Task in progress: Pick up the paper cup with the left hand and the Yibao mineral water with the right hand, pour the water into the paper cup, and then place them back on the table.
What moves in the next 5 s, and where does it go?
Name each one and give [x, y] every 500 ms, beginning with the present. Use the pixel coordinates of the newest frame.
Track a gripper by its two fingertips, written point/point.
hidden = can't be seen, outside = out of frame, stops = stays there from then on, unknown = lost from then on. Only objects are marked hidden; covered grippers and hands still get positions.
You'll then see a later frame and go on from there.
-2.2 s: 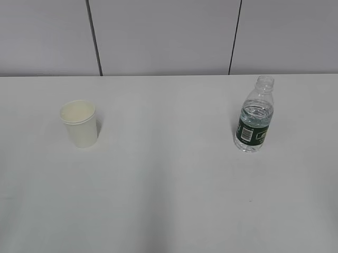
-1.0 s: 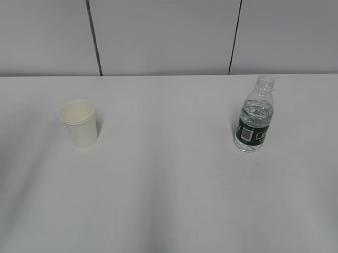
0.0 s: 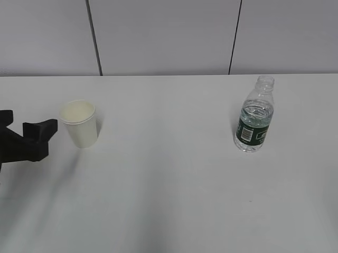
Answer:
white paper cup: [80, 124] [80, 124] [80, 124] [80, 124] [80, 124] [80, 124] [80, 124] [79, 123] [78, 123] [92, 117] [114, 118]
robot's left gripper: [21, 118]/[51, 125] [45, 129]/[76, 137] [58, 127]/[88, 135] [67, 122]/[95, 128] [71, 118]/[96, 123] [71, 119]/[95, 124] [72, 123]/[96, 128] [72, 121]/[96, 126] [75, 123]/[93, 127] [89, 117]/[107, 123] [118, 115]/[136, 124]

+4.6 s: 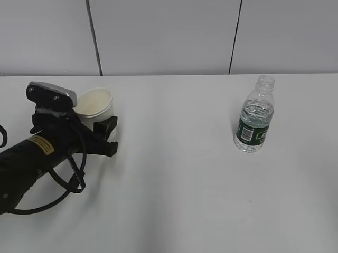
white paper cup: [97, 115] [120, 119] [125, 121] stops
robot's left gripper: [96, 115]/[114, 121] [122, 119]/[141, 129] stops
robot's right gripper: outside outside [335, 103]/outside [278, 136]/[306, 126] [260, 133]/[287, 125] [248, 131]/[273, 123] [236, 128]/[258, 119] [237, 126]/[253, 119] stops

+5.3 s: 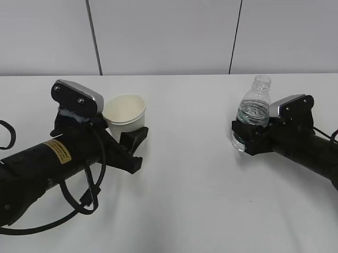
white paper cup: [126, 123] [131, 126] [135, 131] [137, 136] [140, 138] [141, 139] [141, 140] [141, 142] stops
clear water bottle with green label: [252, 116] [222, 103] [183, 93] [171, 88] [170, 85] [170, 85] [169, 86] stops
robot's left gripper: [124, 121]/[143, 132] [130, 124]/[149, 136] [133, 128]/[151, 141] [133, 131]/[151, 144] [139, 131]/[157, 146] [138, 135]/[155, 151] [138, 136]/[155, 151] [138, 138]/[155, 153] stops
robot's right gripper: [234, 125]/[250, 118] [205, 113]/[220, 102] [166, 105]/[180, 92] [161, 102]/[173, 83] [161, 97]/[169, 75] [164, 90]/[170, 67] [165, 89]/[169, 66] stops

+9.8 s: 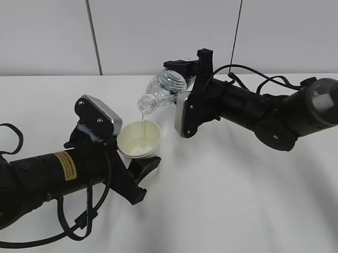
white paper cup: [140, 148] [138, 146] [130, 141] [94, 126] [83, 125] [86, 126] stops
clear water bottle with green label: [168, 87] [169, 83] [177, 71] [179, 66] [182, 71] [197, 82] [208, 87] [217, 90] [225, 95] [227, 100] [227, 101]
robot's left gripper: [139, 144]/[155, 160] [137, 144]/[153, 158] [129, 139]/[147, 151] [94, 125]/[113, 132] [78, 123]/[96, 128] [85, 127]/[103, 132] [79, 128]/[103, 133] [66, 138]/[91, 143] [48, 109]/[77, 113] [42, 98]/[72, 102] [42, 99]/[72, 103]
robot's right gripper: [167, 87]/[169, 65] [162, 89]/[169, 66] [166, 80]/[180, 63] [166, 79]/[182, 65] [168, 84]/[184, 71] [184, 96]/[201, 87] [188, 98]/[205, 90] [204, 94]/[222, 89] [212, 104]/[230, 101] [212, 107]/[233, 104] [216, 125]/[240, 121]

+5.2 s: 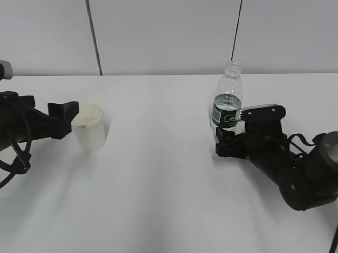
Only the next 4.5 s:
robot's left gripper: [43, 102]/[72, 107] [48, 128]/[78, 133] [13, 208]/[44, 219] outside outside outside stops
robot's right gripper: [219, 132]/[243, 128] [231, 148]/[256, 141] [280, 203]/[309, 190] outside outside outside outside outside outside outside

